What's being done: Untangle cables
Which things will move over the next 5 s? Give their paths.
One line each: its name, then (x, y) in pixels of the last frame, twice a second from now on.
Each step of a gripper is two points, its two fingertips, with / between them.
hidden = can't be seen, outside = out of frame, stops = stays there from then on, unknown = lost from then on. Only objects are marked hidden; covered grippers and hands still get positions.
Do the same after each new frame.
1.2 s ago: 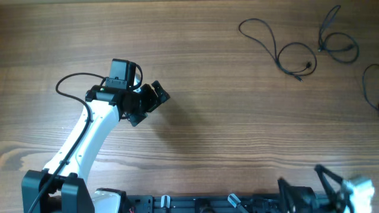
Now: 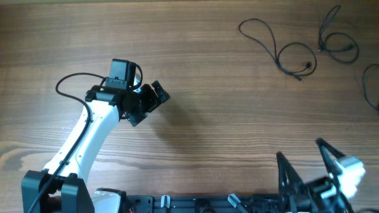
robot's left gripper: (148, 114)/(169, 97) (148, 114)/(169, 97) (148, 114)/(169, 97) (148, 114)/(169, 97) (148, 114)/(169, 97) (148, 114)/(169, 97) (148, 114)/(169, 97) (148, 114)/(169, 97) (148, 114)/(169, 97) (142, 103)/(163, 88) (114, 129)/(138, 119)
robot's right gripper: (278, 151)/(316, 138) (278, 136)/(316, 124) (274, 114)/(312, 103) (273, 107)/(308, 101) (273, 109)/(304, 108) stops

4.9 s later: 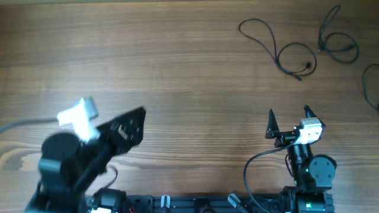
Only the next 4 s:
robot's left gripper: (120, 119)/(143, 110) (101, 148)/(124, 141) (103, 118)/(130, 118) (112, 112)/(140, 114) (115, 112)/(144, 117) (114, 111)/(145, 118) (110, 111)/(141, 116) stops

